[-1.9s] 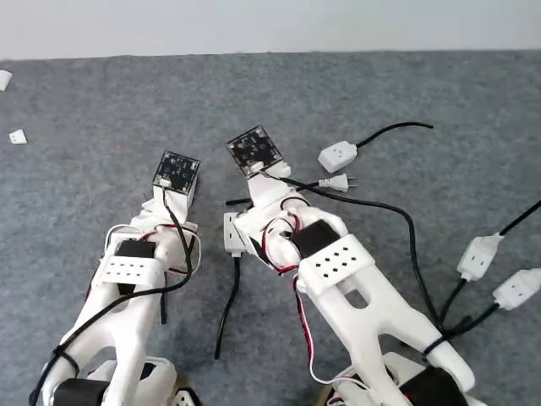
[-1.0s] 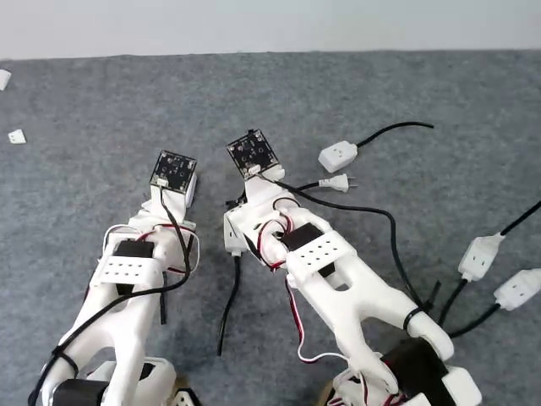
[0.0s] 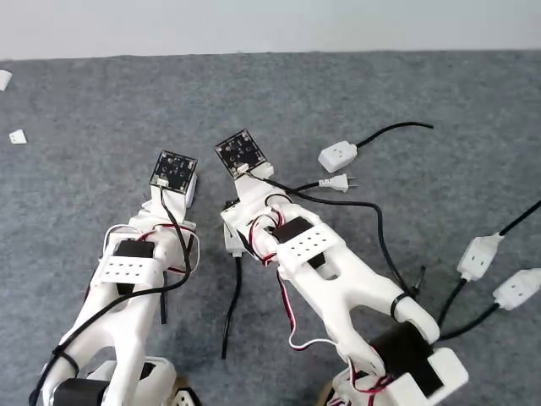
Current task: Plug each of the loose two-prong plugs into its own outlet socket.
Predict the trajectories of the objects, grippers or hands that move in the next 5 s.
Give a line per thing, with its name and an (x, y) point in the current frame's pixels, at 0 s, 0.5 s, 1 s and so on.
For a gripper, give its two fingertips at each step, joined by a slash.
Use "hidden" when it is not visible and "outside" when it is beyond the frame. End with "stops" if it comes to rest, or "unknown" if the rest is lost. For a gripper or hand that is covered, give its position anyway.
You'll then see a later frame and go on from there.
white outlet socket with black cord: (236, 250) (238, 255) (239, 256) (264, 257) (327, 258) (390, 258) (413, 259) (425, 261) hidden hidden hidden
white two-prong plug with black cord: hidden hidden hidden (274, 202) (357, 197) (440, 191) (467, 203) (480, 218) stops
left gripper: (161, 242)/(188, 247) (153, 240)/(181, 244) (124, 237)/(153, 233) (107, 234)/(136, 227) (107, 234)/(135, 226) (107, 234)/(135, 226) (128, 226)/(161, 220) (155, 215)/(194, 212) (161, 193)/(202, 195) (161, 189)/(201, 194) (169, 186)/(216, 191)
right gripper: (231, 227)/(243, 224) (232, 231)/(244, 228) (225, 238)/(244, 228) (251, 240)/(272, 229) (325, 233)/(345, 229) (399, 226)/(417, 229) (416, 226)/(439, 233) (418, 227)/(448, 239) (412, 228)/(441, 237) stops

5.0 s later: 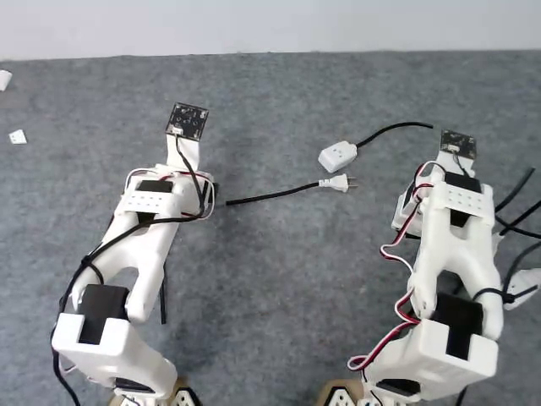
white outlet socket with black cord: hidden (178, 205) (177, 205) (172, 204) (167, 203) (188, 217) (217, 239) (224, 247) (219, 245) (213, 244) (192, 245)
left gripper: (169, 186)/(216, 191) (168, 188)/(208, 195) (168, 191)/(214, 199) (163, 192)/(200, 199) (158, 193)/(186, 198) (179, 207)/(206, 210) (208, 230)/(241, 230) (213, 239)/(261, 242) (212, 237)/(259, 243) (212, 234)/(256, 245) (193, 233)/(229, 243)
right gripper: (408, 229)/(438, 237) (408, 229)/(437, 237) (405, 230)/(434, 237) (403, 230)/(432, 236) (401, 231)/(431, 236) (398, 233)/(428, 237) stops

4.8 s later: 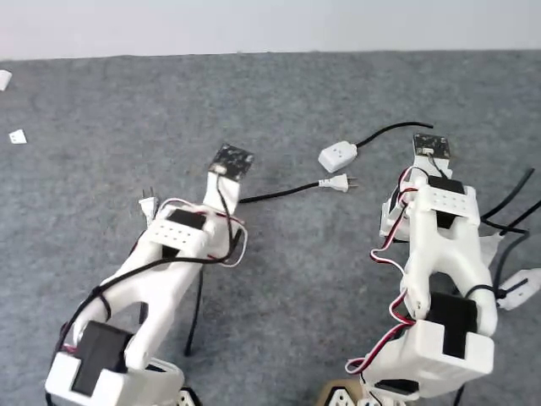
white outlet socket with black cord: (200, 245) (179, 244) (174, 243) (170, 241) (187, 251) (193, 255) (202, 261) stops
left gripper: (203, 234)/(240, 245) (177, 232)/(212, 240) (162, 230)/(193, 233) (150, 224)/(177, 222) (167, 228)/(194, 229) (169, 228)/(197, 232) (169, 228)/(193, 238) stops
right gripper: (397, 234)/(427, 238) (397, 234)/(427, 238) (396, 234)/(426, 238) (395, 234)/(424, 238) (395, 234)/(424, 238) (395, 234)/(424, 238) (391, 216)/(416, 230) (345, 179)/(365, 196) (330, 172)/(351, 188) (333, 183)/(358, 181) (337, 193)/(348, 173)

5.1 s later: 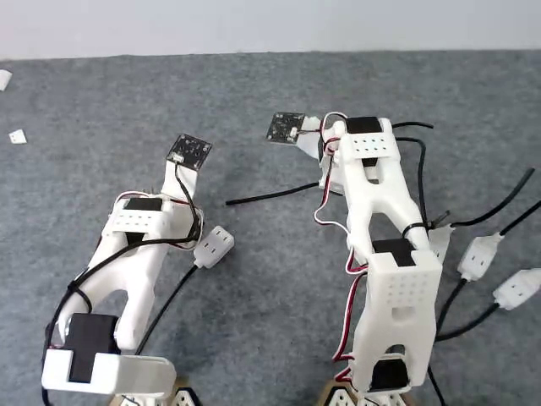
white outlet socket with black cord: (202, 261) (202, 261) (202, 261) (202, 261) (203, 261) (204, 261) (205, 261) (205, 261) (212, 268) (230, 246) (227, 249)
white two-prong plug with black cord: (303, 189) (302, 190) (303, 191) (304, 185) (314, 183) (324, 181) (327, 173) stops
left gripper: (170, 230)/(192, 239) (170, 230)/(192, 239) (170, 230)/(192, 239) (170, 230)/(192, 239) (172, 232)/(194, 243) (175, 234)/(195, 247) (184, 246)/(205, 262) (193, 244)/(221, 264) (206, 252)/(229, 263) (215, 236)/(244, 232) (213, 239)/(244, 240)
right gripper: (337, 195)/(345, 172) (331, 199)/(332, 177) (332, 193)/(332, 179) (330, 191)/(334, 178) (328, 196)/(336, 188) (325, 200)/(338, 197) (329, 195)/(342, 191) stops

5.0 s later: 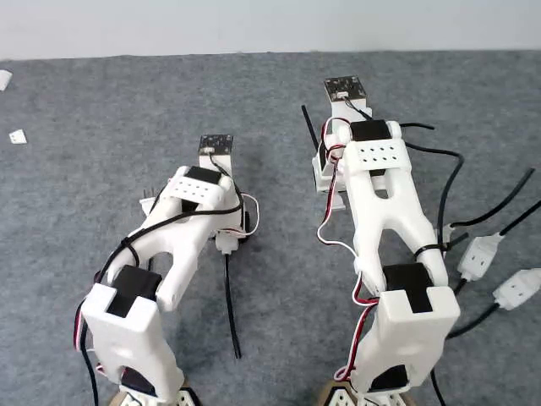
white two-prong plug with black cord: (327, 170) (323, 172) (303, 182) (276, 198) (262, 208) (251, 217) (256, 217) (253, 205) (250, 194) (247, 183) (226, 180)
left gripper: (213, 239)/(244, 240) (205, 231)/(247, 233) (173, 221)/(202, 226) (175, 229)/(197, 239) (185, 243)/(202, 258) (192, 256)/(205, 275) (189, 261)/(200, 285) (166, 253)/(182, 268) (143, 244)/(164, 250) (119, 236)/(145, 233) (119, 236)/(145, 233)
right gripper: (329, 193)/(342, 189) (326, 195)/(339, 191) (309, 207)/(322, 202) (289, 230)/(302, 223) (275, 240)/(288, 232) (263, 249)/(277, 240) (262, 248)/(276, 240) (256, 238)/(269, 232) (249, 228)/(263, 224) (243, 217)/(256, 216) (223, 214)/(237, 212)

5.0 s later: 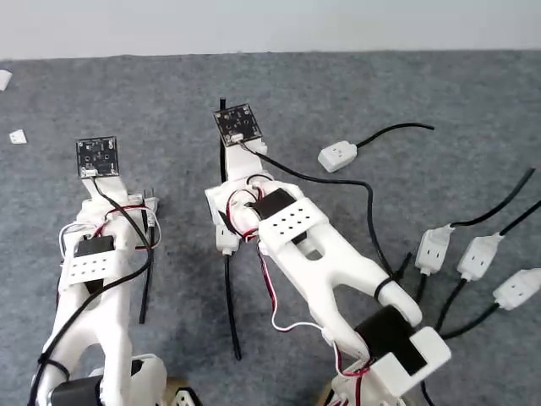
white outlet socket with black cord: (228, 249) (228, 249) (228, 249) (228, 249) (228, 249) (228, 249) (227, 250) (227, 250) (227, 250) (229, 256) (231, 263)
white two-prong plug with black cord: (226, 180) (232, 180) (235, 178) (237, 176) (233, 175) (228, 174) (225, 174) (222, 173) (222, 175) (226, 188) (225, 200)
right gripper: (223, 214)/(237, 212) (228, 214)/(242, 212) (232, 211)/(245, 209) (233, 209)/(247, 208) (231, 210)/(244, 208) (228, 210)/(242, 208) (226, 211)/(239, 209) (225, 211)/(238, 208) (225, 213)/(239, 210) (226, 224)/(240, 220) (224, 233)/(238, 228)

